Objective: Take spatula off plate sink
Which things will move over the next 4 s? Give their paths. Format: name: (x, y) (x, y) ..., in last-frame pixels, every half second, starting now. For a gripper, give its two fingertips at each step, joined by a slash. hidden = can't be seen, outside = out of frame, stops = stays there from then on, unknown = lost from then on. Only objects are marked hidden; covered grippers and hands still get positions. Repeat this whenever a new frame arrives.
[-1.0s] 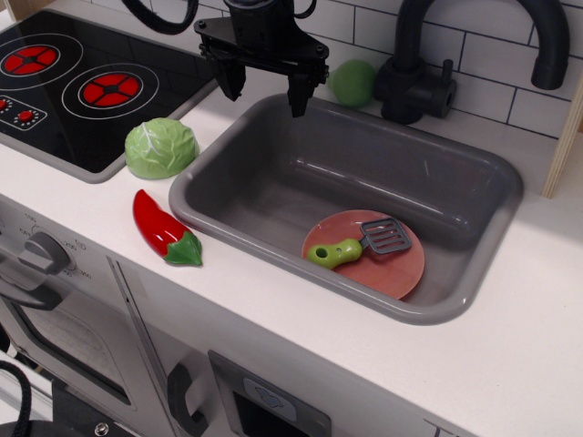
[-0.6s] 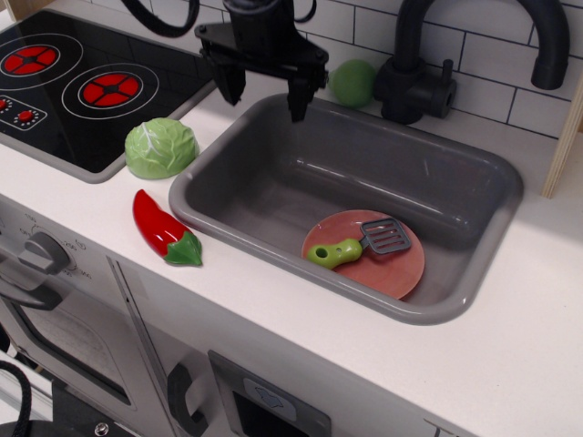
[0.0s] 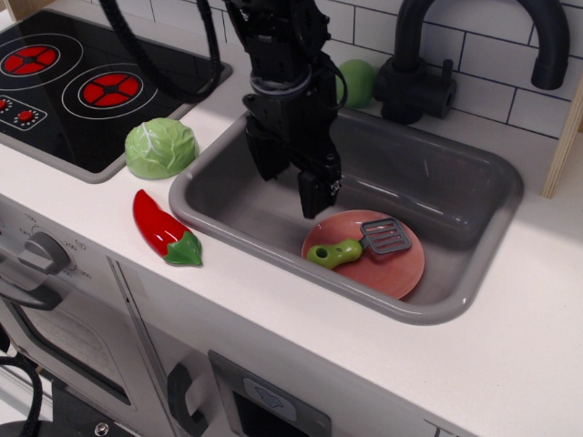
green-handled spatula: (361, 244) (361, 244) (361, 244) (360, 244) (359, 241) (358, 214) (316, 179) (277, 174) (278, 193)
black robot gripper: (268, 178)/(310, 218) (294, 198)/(334, 238) (302, 221)/(342, 264) (307, 236)/(343, 275) (322, 255)/(340, 273) (322, 229)/(339, 248) (279, 197)/(299, 216) (245, 195)/(269, 208) (241, 190)/(298, 208)

